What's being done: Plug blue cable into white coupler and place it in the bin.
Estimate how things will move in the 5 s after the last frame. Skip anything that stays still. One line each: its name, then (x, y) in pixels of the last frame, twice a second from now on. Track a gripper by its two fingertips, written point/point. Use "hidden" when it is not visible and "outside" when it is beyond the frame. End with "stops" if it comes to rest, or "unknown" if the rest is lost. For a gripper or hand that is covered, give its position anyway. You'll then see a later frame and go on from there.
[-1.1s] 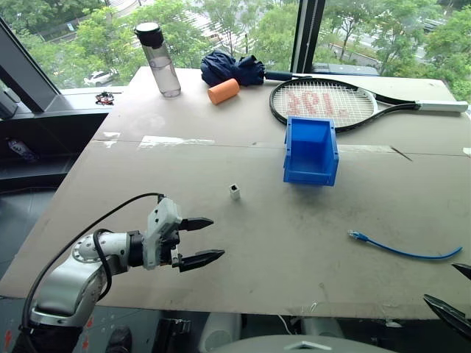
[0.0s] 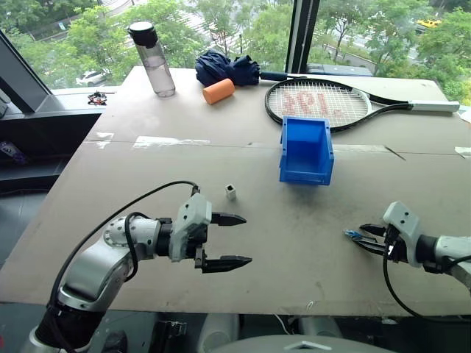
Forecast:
blue cable: (403, 251) (346, 224) (333, 219) (333, 219) (334, 224) (339, 207) (343, 191) (348, 185) (351, 184) (355, 186) (359, 190)
left gripper: (247, 221)/(252, 259) (248, 213)/(255, 251) (264, 207)/(271, 241) (286, 206)/(293, 231) (293, 224)/(295, 229) (294, 212)/(296, 216) (296, 200)/(298, 203) (296, 196)/(299, 199) (287, 194)/(291, 205) (267, 189)/(274, 205) (243, 184)/(255, 201)
right gripper: (359, 227)/(349, 237) (300, 217)/(299, 224) (305, 216)/(302, 239) (342, 240)/(326, 264) (338, 237)/(316, 255) (321, 219)/(307, 231) (305, 201)/(299, 206) (302, 193)/(298, 197) (303, 192)/(299, 195) (305, 195)/(301, 198) (308, 199)/(304, 202)

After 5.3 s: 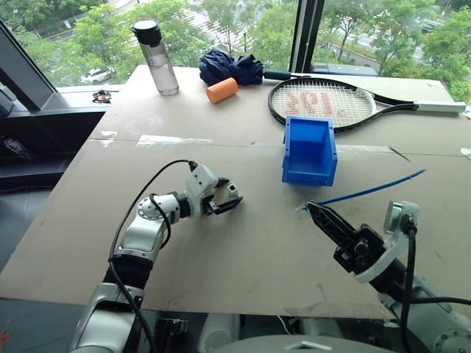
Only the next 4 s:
blue cable: (362, 192) (363, 176) (328, 160) (308, 161) (308, 162) (295, 161) (305, 152) (321, 142) (348, 104)
white coupler: (232, 192) (252, 204) (275, 213) (278, 215) (278, 215) (278, 215) (281, 206) (286, 193) (294, 159)
left gripper: (230, 180)/(244, 198) (256, 201)/(262, 212) (278, 211)/(282, 222) (281, 212)/(285, 224) (280, 213)/(284, 225) (280, 213)/(283, 225) (271, 205)/(277, 223) (260, 195)/(269, 220) (251, 185)/(263, 211)
right gripper: (310, 201)/(306, 204) (303, 204)/(300, 208) (289, 202)/(286, 208) (280, 206)/(277, 213) (282, 206)/(279, 213) (280, 206)/(278, 214) (284, 196)/(282, 202) (291, 182)/(288, 187) (302, 146)/(298, 152)

